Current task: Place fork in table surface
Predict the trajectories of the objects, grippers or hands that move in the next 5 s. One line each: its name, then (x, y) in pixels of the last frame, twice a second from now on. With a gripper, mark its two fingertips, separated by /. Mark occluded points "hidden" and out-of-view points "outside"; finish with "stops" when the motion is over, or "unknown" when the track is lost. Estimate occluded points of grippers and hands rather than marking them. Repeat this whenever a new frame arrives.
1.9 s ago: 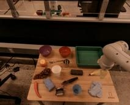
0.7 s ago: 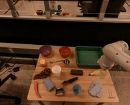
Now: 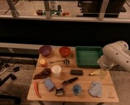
robot's right gripper: (102, 77)/(98, 62) (101, 77)/(97, 62) (96, 76)/(90, 61) (86, 73)/(80, 59) (83, 72)/(77, 58) (83, 72)/(76, 58) (74, 68)/(68, 56) (69, 63)/(62, 51) (68, 62)/(61, 51) (67, 63)/(60, 51) (60, 61)/(53, 50)

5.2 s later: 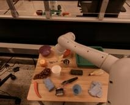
robot's right gripper: (58, 61)/(51, 50) (56, 62)/(49, 52) (53, 62)/(47, 51) (53, 62)/(46, 51) (52, 63)/(46, 52) (52, 64)/(46, 53) (52, 65)/(48, 55) (53, 66)/(50, 56) (54, 66)/(52, 56) (56, 67)/(54, 57) (57, 67)/(55, 58)

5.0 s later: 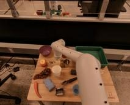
metal fork: (56, 61) (56, 61) (56, 61) (56, 61) (56, 61) (56, 61) (56, 62) (55, 62) (54, 62) (53, 62) (57, 61)
robot's right gripper: (57, 67)/(55, 58) (58, 67)/(56, 58) (58, 66)/(56, 57) (58, 67)/(56, 58) (58, 66)/(56, 60) (57, 66)/(56, 60) (57, 66)/(56, 60) (56, 64)/(55, 61) (54, 63)/(53, 61) (54, 63)/(53, 61) (56, 62)/(56, 60)

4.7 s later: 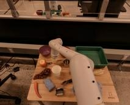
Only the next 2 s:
metal fork: (53, 62) (59, 61) (59, 59) (58, 55) (58, 54)
robot's right gripper: (54, 63)/(53, 61) (58, 61)/(57, 60) (57, 60)/(57, 58) (56, 57)/(55, 55) (56, 55)/(56, 53)

